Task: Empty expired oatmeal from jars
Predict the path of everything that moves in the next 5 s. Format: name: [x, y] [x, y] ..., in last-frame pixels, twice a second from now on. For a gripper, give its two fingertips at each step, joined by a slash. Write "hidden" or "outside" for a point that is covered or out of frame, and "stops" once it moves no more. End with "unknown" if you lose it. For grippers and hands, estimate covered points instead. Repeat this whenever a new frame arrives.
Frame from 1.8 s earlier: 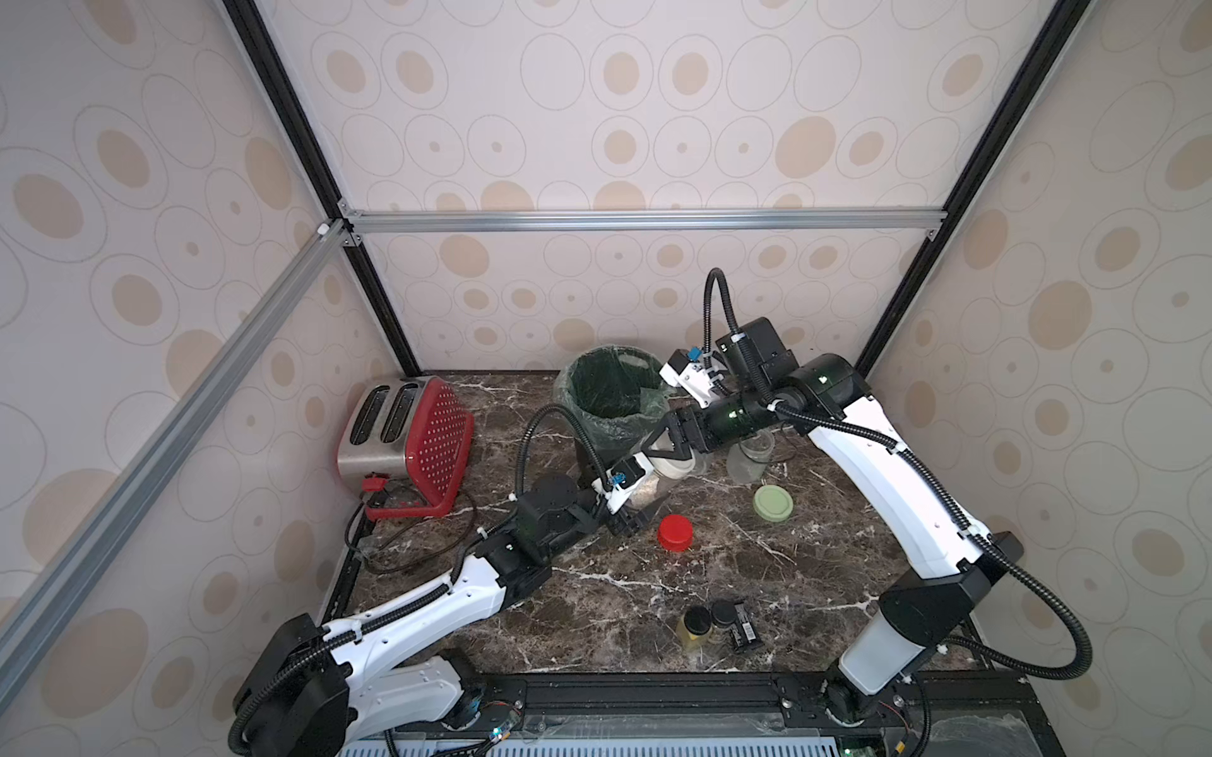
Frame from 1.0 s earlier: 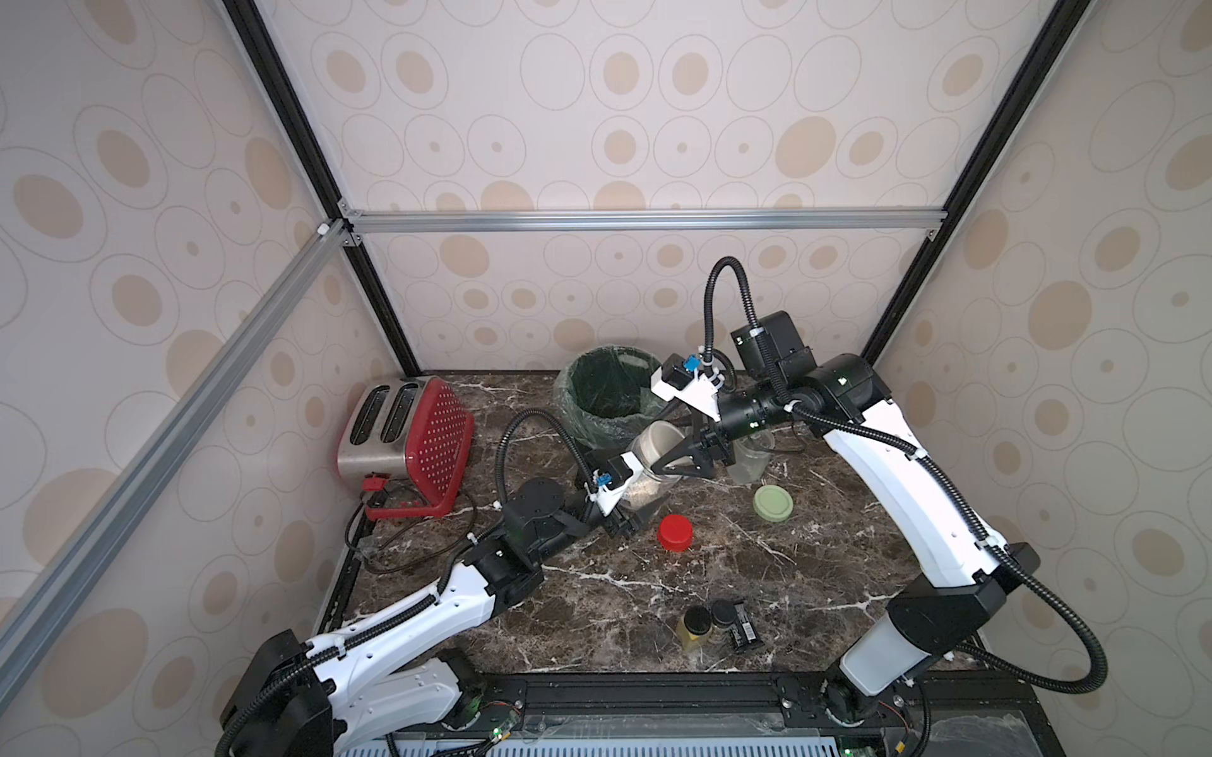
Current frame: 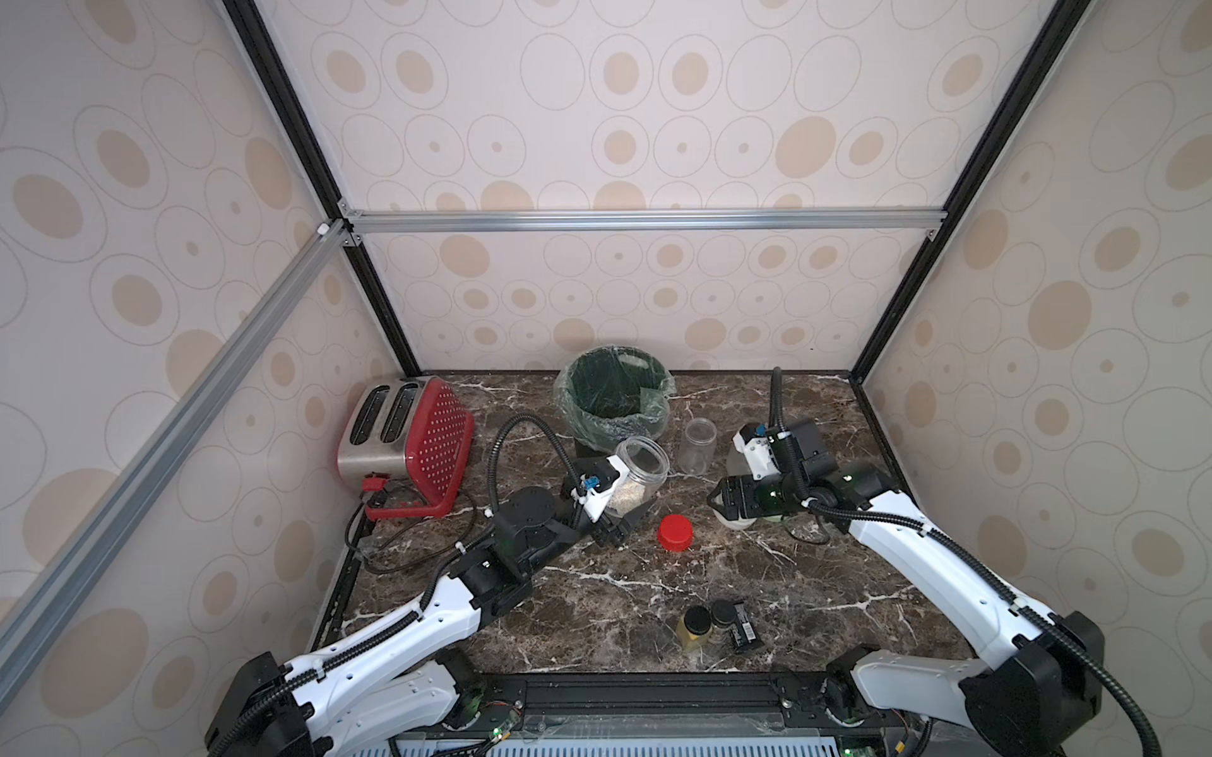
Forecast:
cream jar lid: [735, 509] [735, 522] [735, 536] stops
robot's right gripper: [708, 497]/[742, 494] [711, 517]/[745, 517] [713, 528]/[746, 528] [713, 529]/[751, 530] [711, 515]/[752, 514] [714, 512]/[753, 509] [711, 503]/[741, 500] [666, 474]/[687, 459] [634, 486]/[653, 471] [630, 487]/[646, 474] [634, 465]/[648, 465]

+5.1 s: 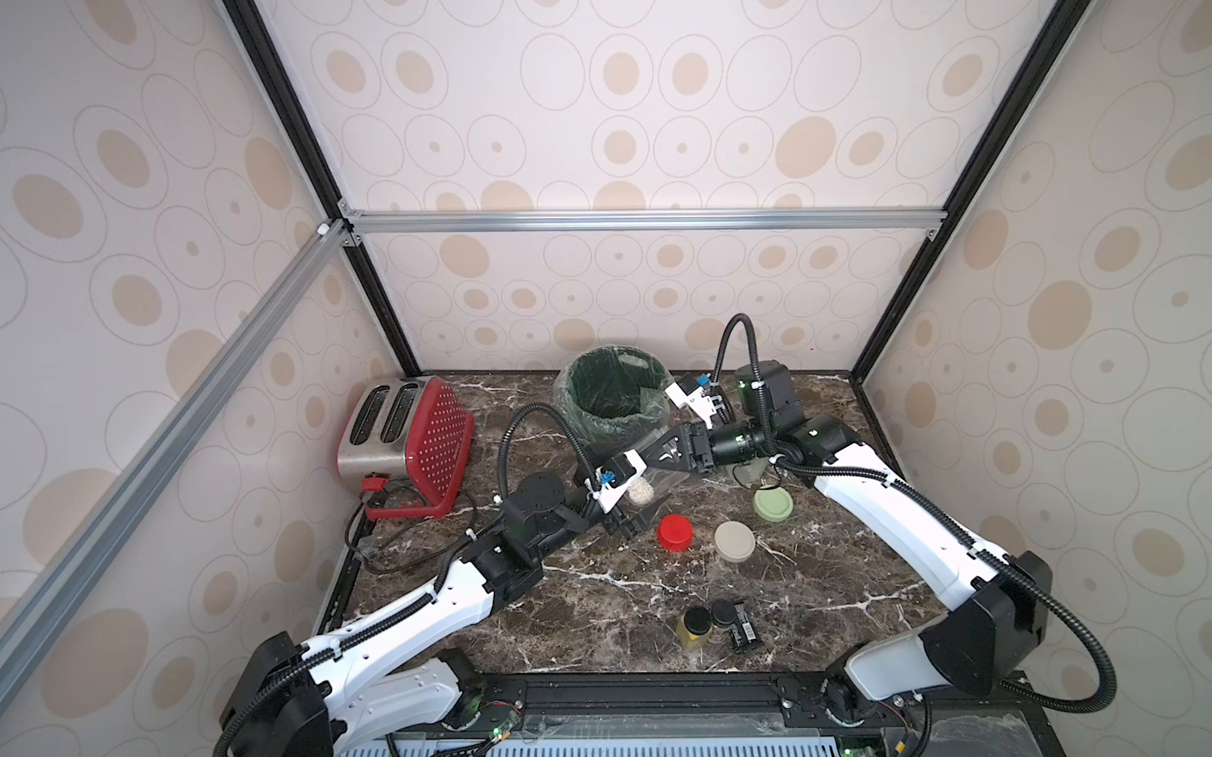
clear oatmeal jar: [648, 469] [645, 466] [636, 464] [617, 466] [622, 439] [627, 413] [633, 386] [615, 375] [604, 375] [605, 369] [608, 361]
robot's left gripper: [632, 443]/[668, 494] [633, 436]/[668, 482] [629, 435]/[664, 479] [598, 443]/[638, 481] [594, 399]/[639, 431] [601, 368]/[647, 389] [603, 369]/[650, 384] [591, 368]/[636, 374] [585, 380]/[628, 374] [591, 381]/[626, 355] [602, 379]/[631, 345]
robot's right gripper: [635, 462]/[648, 465] [633, 454]/[642, 462] [630, 451]/[638, 460] [645, 449]/[657, 452] [657, 421]/[684, 408] [673, 398]/[705, 381] [669, 393]/[700, 371] [668, 395]/[699, 372] [663, 406]/[688, 375] [660, 403]/[683, 368] [658, 399]/[681, 363]

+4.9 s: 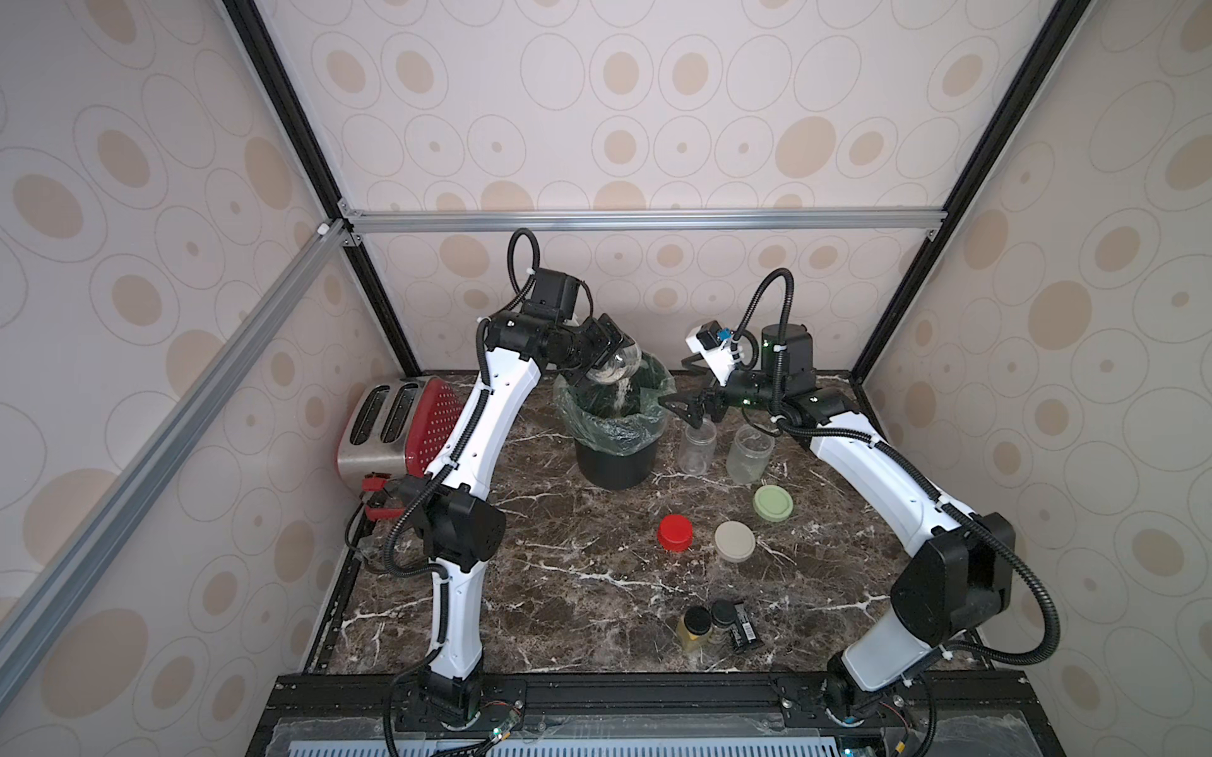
clear oatmeal jar: [608, 360] [606, 365] [606, 388] [604, 390] [595, 388] [585, 397] [573, 402] [564, 402] [573, 404] [579, 388] [561, 401]
black bin with green liner: [615, 416] [615, 416] [615, 416] [615, 416] [610, 422] [594, 436] [586, 444] stops
robot's left gripper: [601, 376]/[630, 342] [594, 379]/[632, 357] [587, 394]/[631, 394] [580, 392]/[624, 396] [574, 387]/[619, 390] [563, 395]/[610, 399] [544, 406]/[592, 406] [545, 418]/[588, 398] [558, 422]/[598, 396] [571, 411]/[604, 377] [546, 421]/[588, 397]
robot's right gripper: [659, 399]/[681, 363] [651, 369]/[671, 350] [650, 355]/[667, 354] [638, 355]/[650, 357] [638, 365]/[646, 367] [628, 385]/[636, 387] [626, 402]/[639, 400] [630, 393]/[645, 371] [628, 395]/[642, 373] [630, 390]/[644, 368] [629, 435]/[637, 391]

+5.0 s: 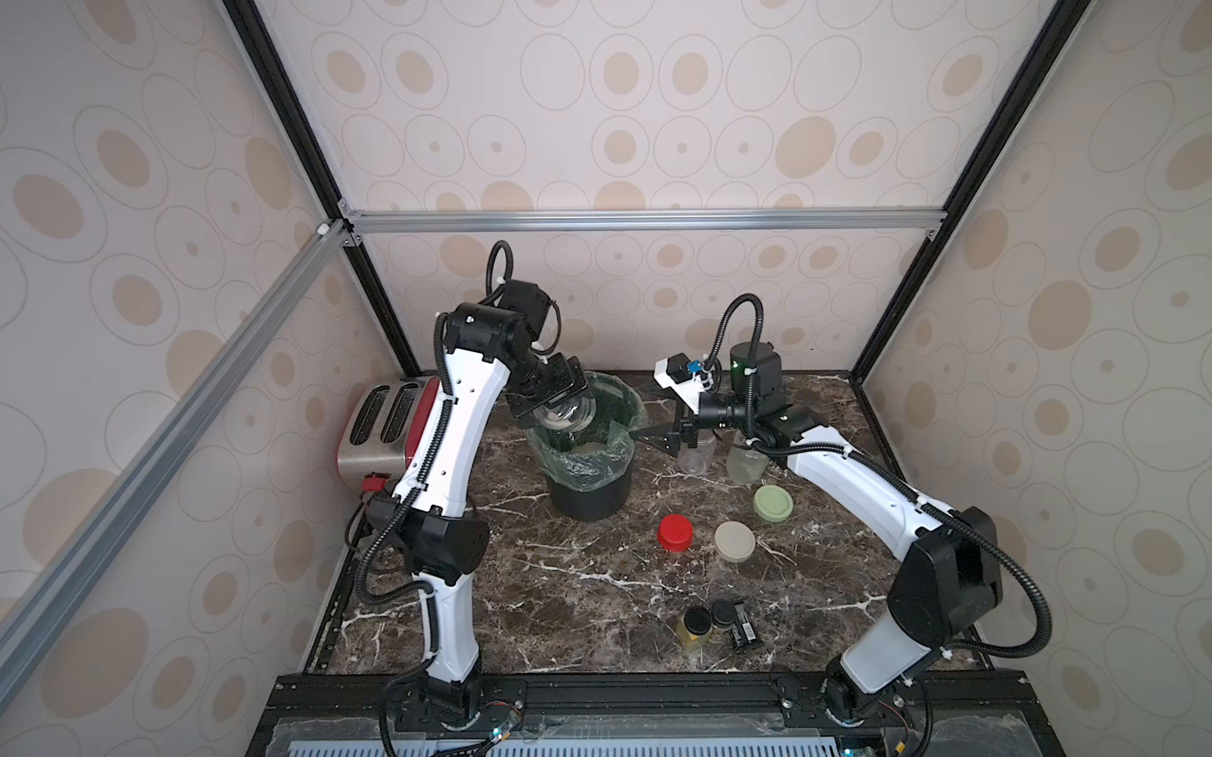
clear oatmeal jar: [561, 401] [578, 403] [575, 403] [574, 403] [574, 403] [573, 402] [573, 402] [575, 402] [570, 396] [568, 375] [572, 375]
robot's left gripper: [546, 421]/[588, 397] [565, 424]/[604, 398] [560, 422]/[603, 402] [560, 423]/[603, 403] [562, 423]/[604, 403] [561, 423]/[604, 403] [562, 417]/[604, 396] [552, 402]/[599, 376] [506, 386]/[558, 360] [501, 400]/[552, 377] [491, 399]/[544, 378]
robot's right gripper: [629, 435]/[637, 391] [622, 438]/[625, 384] [593, 427]/[590, 371] [575, 439]/[566, 384] [574, 438]/[564, 384] [572, 437]/[563, 389] [571, 432]/[562, 383] [572, 429]/[564, 382] [564, 420]/[562, 376] [556, 399]/[562, 357] [558, 395]/[571, 359]

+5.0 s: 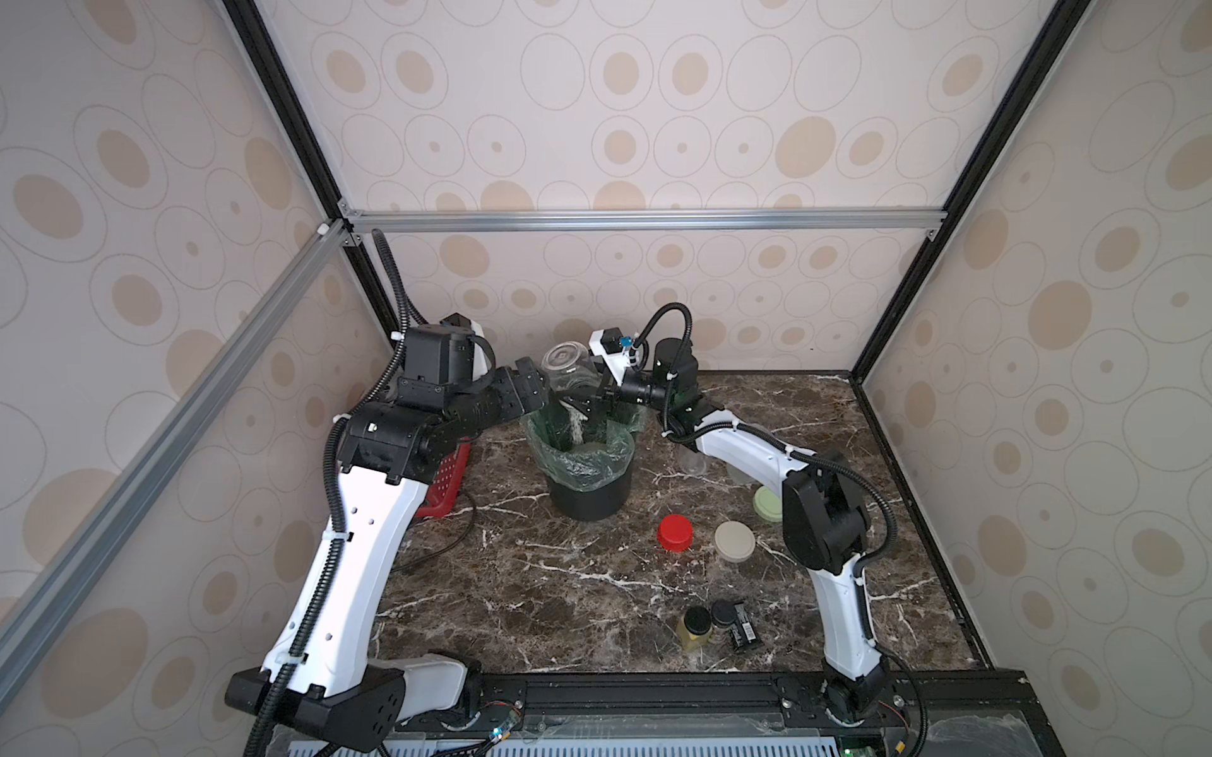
clear oatmeal jar: [572, 375] [580, 357] [594, 360] [597, 360] [581, 363] [585, 368] [588, 372] [590, 376] [585, 382] stops
robot's left gripper: [491, 399]/[544, 378] [485, 404]/[539, 383] [485, 408]/[539, 387] [484, 409]/[538, 388] [488, 411]/[540, 391] [499, 411]/[550, 392] [511, 405]/[560, 388] [518, 399]/[565, 385] [520, 397]/[566, 384] [519, 399]/[565, 388] [513, 404]/[562, 395]
robot's right gripper: [558, 395]/[571, 359] [559, 373]/[577, 339] [572, 368]/[595, 352] [579, 360]/[603, 355] [560, 378]/[580, 347] [560, 400]/[575, 363] [574, 398]/[585, 355] [576, 402]/[585, 359] [574, 406]/[579, 364] stops

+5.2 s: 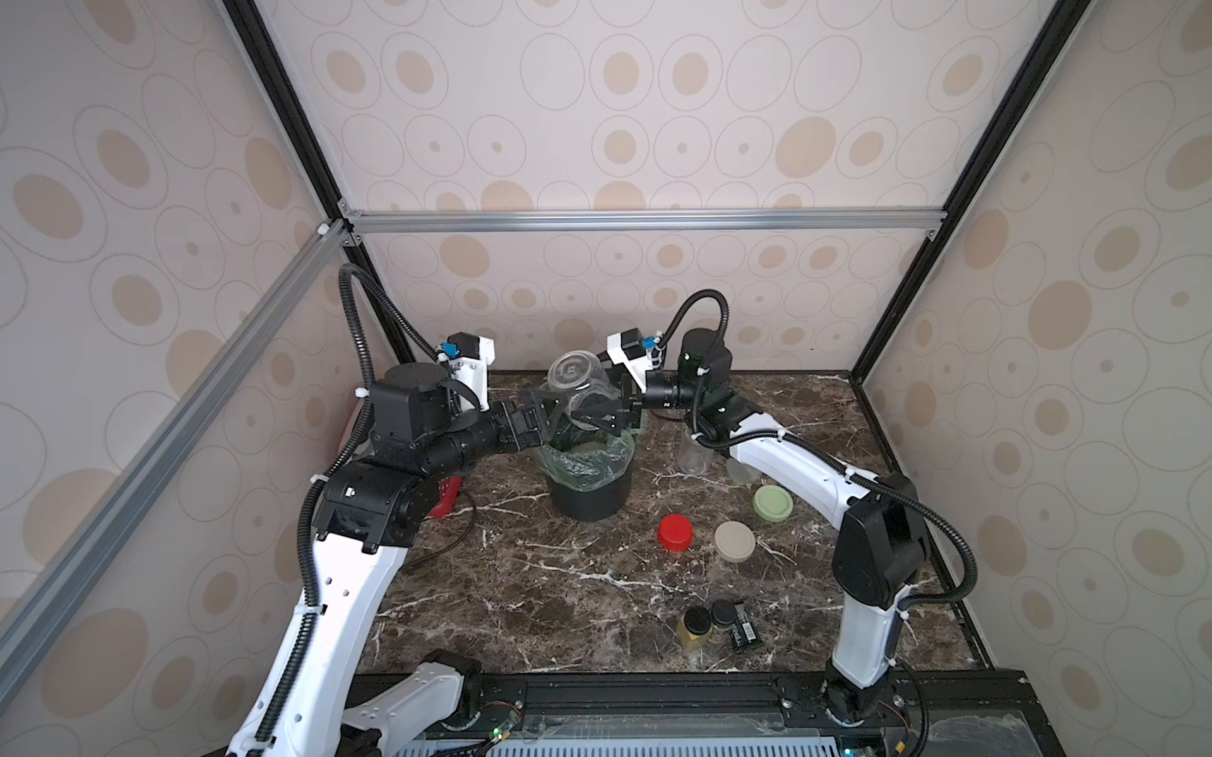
clear oatmeal jar: [581, 388] [581, 390] [573, 390] [570, 390] [568, 390] [566, 390] [568, 394] [574, 392] [582, 378] [590, 365] [598, 352]
robot's left gripper: [515, 406]/[564, 399] [532, 415]/[577, 410] [551, 402]/[594, 397] [547, 384]/[591, 376] [544, 387]/[591, 379] [546, 388]/[588, 381] [545, 391]/[587, 380] [545, 389]/[576, 361] [569, 386]/[582, 348] [584, 377]/[590, 336] [589, 372]/[593, 330]
robot's right gripper: [571, 417]/[573, 373] [571, 421]/[570, 375] [562, 423]/[562, 377] [558, 425]/[557, 379] [556, 425]/[555, 379] [555, 424]/[554, 379] [556, 422]/[561, 376] [596, 395]/[622, 366] [638, 406]/[658, 398] [621, 383]/[635, 375] [605, 371]/[613, 360]

